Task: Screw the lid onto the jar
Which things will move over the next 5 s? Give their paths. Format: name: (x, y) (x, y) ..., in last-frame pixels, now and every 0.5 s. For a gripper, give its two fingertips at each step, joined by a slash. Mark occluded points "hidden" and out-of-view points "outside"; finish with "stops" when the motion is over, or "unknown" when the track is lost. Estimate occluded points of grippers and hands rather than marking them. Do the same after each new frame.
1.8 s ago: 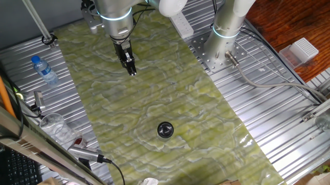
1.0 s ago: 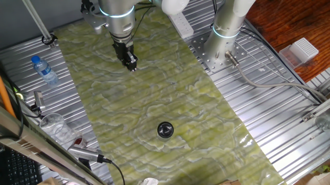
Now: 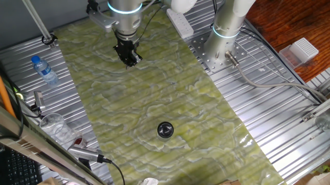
gripper: (128, 69)/(128, 69) (126, 70)/(126, 70) (128, 78)/(125, 75) (135, 83)/(131, 81) (138, 89)/(133, 85) (139, 88)/(133, 84) (138, 88)/(134, 85) (138, 88)/(134, 85) (138, 87)/(134, 84) (138, 87)/(134, 84) (143, 96)/(139, 93)

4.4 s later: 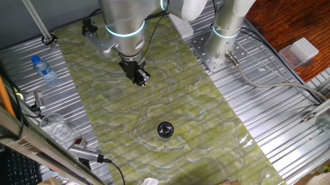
gripper: (138, 86)/(135, 83) (141, 95)/(138, 91) (148, 103)/(142, 96) (154, 110)/(144, 98) (159, 117)/(148, 100) (162, 126)/(152, 108) (164, 131)/(154, 112) (164, 134)/(154, 115) (165, 136)/(155, 118) stops

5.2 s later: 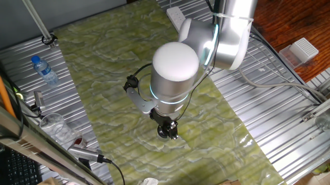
gripper: (167, 135)/(154, 119) (170, 138)/(153, 118) (171, 140)/(155, 120) (174, 140)/(158, 120) (174, 139)/(160, 122) (170, 135)/(163, 127) (168, 132)/(164, 127) (167, 129)/(164, 124) (168, 128)/(164, 123) (169, 126)/(165, 121) (169, 125)/(165, 120)

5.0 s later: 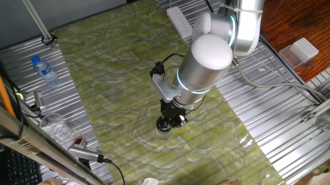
gripper: (169, 125)/(165, 120) (169, 125)/(165, 120) (168, 125)/(165, 120) (168, 126)/(165, 121) (168, 125)/(164, 120) (168, 125)/(164, 120) (169, 126)/(163, 117) (170, 123)/(161, 111) (169, 125)/(160, 113) (167, 125)/(162, 117) (168, 126)/(162, 118)

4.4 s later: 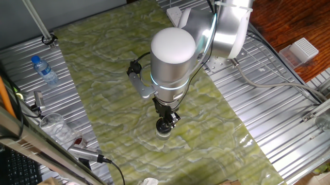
gripper: (167, 125)/(162, 117) (168, 126)/(162, 118) (170, 127)/(160, 118) (169, 125)/(160, 120) (171, 123)/(158, 121) (171, 120)/(158, 124) (168, 120)/(161, 125) (168, 119)/(161, 126) (169, 119)/(161, 125) (171, 118)/(159, 127) (172, 115)/(160, 123)

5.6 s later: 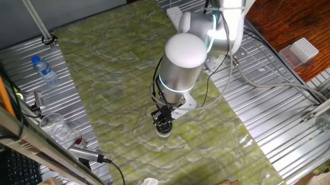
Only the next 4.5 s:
gripper: (168, 119)/(159, 125) (167, 122)/(159, 127) (165, 123)/(160, 125) (165, 123)/(160, 126) (165, 124)/(160, 125) (166, 124)/(160, 125) (165, 125)/(160, 124) stops

